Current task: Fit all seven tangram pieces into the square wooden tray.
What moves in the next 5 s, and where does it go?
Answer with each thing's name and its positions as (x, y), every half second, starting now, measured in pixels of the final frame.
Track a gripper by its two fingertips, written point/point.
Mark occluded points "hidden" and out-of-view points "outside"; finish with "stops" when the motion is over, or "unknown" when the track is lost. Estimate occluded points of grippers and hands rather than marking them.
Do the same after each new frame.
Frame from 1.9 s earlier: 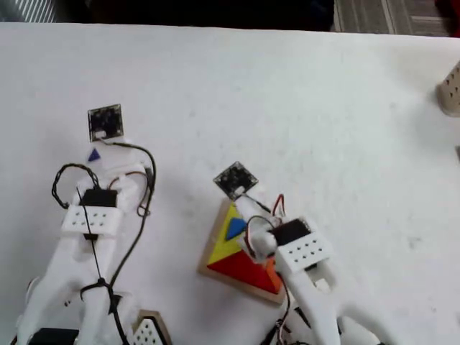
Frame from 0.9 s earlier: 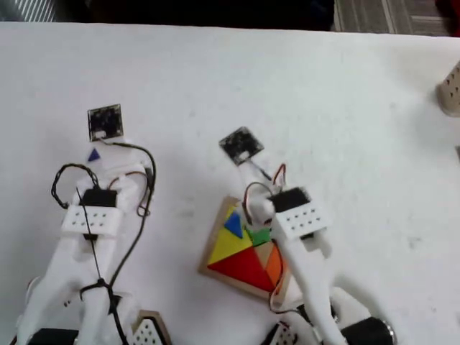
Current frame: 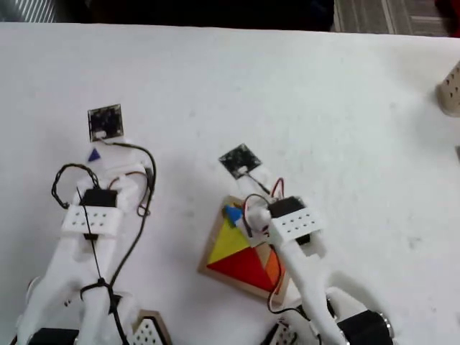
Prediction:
light blue triangle piece: (234, 214) (232, 214) hidden hidden hidden (247, 213) stops
left gripper: (134, 168)/(147, 168) (134, 168)/(147, 168) (139, 169)/(153, 170) (139, 169)/(153, 170) (136, 168)/(149, 169) (117, 161)/(131, 162) (102, 147)/(120, 151) (93, 137)/(121, 143) (90, 143)/(118, 147) (89, 149)/(115, 150) (98, 152)/(119, 154)
right gripper: (238, 222)/(246, 215) (235, 214)/(244, 208) (215, 221)/(223, 213) (218, 222)/(226, 215) (227, 219)/(235, 213) (258, 201)/(266, 197) (262, 202)/(270, 198) stops

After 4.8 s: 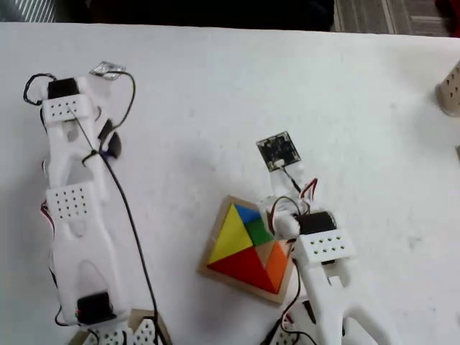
purple triangle piece: (101, 151) (113, 153) (148, 175) (203, 216) (233, 238) (257, 255) (264, 254) (267, 251) hidden (266, 249) (267, 242)
left gripper: (93, 151)/(114, 153) (105, 153)/(126, 155) (141, 174)/(164, 179) (201, 211)/(223, 222) (235, 231)/(261, 246) (262, 246)/(293, 263) (228, 212)/(251, 223) (181, 172)/(194, 174) (166, 160)/(178, 161) stops
right gripper: (262, 202)/(270, 198) (266, 201)/(274, 196) (279, 198)/(288, 195) (311, 203)/(320, 202) (318, 205)/(328, 204) (318, 205)/(328, 204) (302, 215)/(310, 212) (276, 234)/(283, 227) (250, 269)/(256, 260) (259, 270)/(265, 261) (269, 257)/(275, 249)

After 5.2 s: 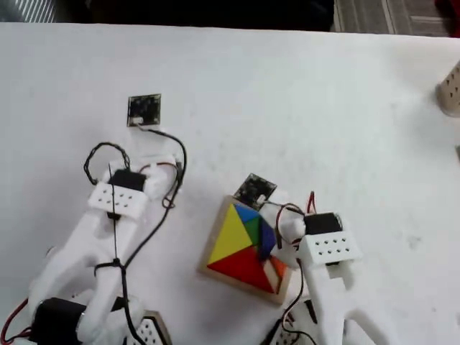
purple triangle piece: (268, 239) (265, 245) (263, 249) (261, 249) (268, 242) hidden hidden hidden (284, 232) stops
orange parallelogram piece: (281, 258) (278, 263) (276, 267) stops
left gripper: (166, 162)/(178, 164) (166, 162)/(178, 164) (166, 162)/(178, 164) (166, 162)/(178, 164) (166, 162)/(178, 164) (166, 162)/(178, 164) (166, 162)/(178, 164) (166, 162)/(178, 164) (165, 162)/(177, 163) (158, 163)/(170, 164) (135, 186)/(147, 187)
right gripper: (273, 252)/(280, 244) (276, 261)/(280, 251) (274, 267)/(277, 257) (258, 267)/(263, 257) (263, 256)/(269, 248) (260, 249)/(267, 241) (255, 242)/(262, 235) (260, 235)/(268, 228) (273, 229)/(281, 223) (279, 223)/(288, 215) (283, 232)/(295, 225)

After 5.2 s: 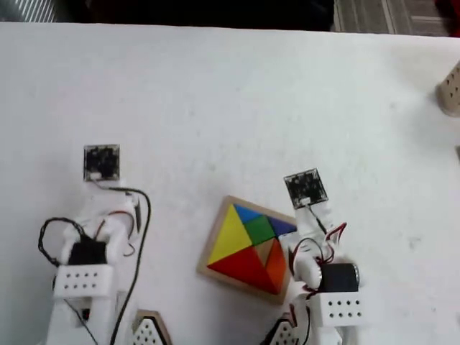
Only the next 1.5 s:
left gripper: (125, 198)/(137, 198) (124, 220)/(137, 221) (126, 224)/(138, 225) (129, 233)/(142, 236)
right gripper: (282, 238)/(293, 233) (301, 245)/(311, 241) (295, 251)/(306, 247) (295, 251)/(306, 247)

